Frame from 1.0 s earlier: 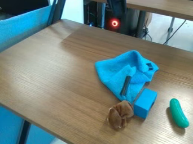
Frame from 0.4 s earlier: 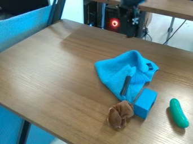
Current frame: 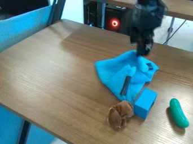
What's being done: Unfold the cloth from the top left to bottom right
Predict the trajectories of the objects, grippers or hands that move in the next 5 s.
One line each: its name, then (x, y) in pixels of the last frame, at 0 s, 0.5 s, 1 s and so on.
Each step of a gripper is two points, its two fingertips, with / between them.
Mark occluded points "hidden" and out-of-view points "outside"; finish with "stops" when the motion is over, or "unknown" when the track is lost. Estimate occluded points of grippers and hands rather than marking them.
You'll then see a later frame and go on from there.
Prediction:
blue cloth: (127, 74) (127, 74) (127, 74) (127, 74) (127, 74) (127, 74) (127, 72) (127, 68) (122, 67) (118, 67) (114, 67)
black robot gripper: (135, 44)/(142, 55) (135, 52)/(147, 63) (135, 60)/(152, 72) (131, 61)/(151, 71) (130, 63)/(151, 71) (131, 64)/(145, 68) (133, 60)/(138, 61) (128, 45)/(133, 46) (108, 44)/(112, 42) (91, 40)/(96, 38) (78, 40)/(84, 38)

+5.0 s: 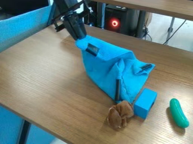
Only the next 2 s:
blue cloth: (114, 67) (105, 69) (95, 71) (91, 74) (89, 78)
black robot gripper: (78, 40)/(84, 38) (62, 39)/(69, 38) (47, 39)/(54, 37) (36, 38)/(47, 32) (29, 37)/(46, 25)

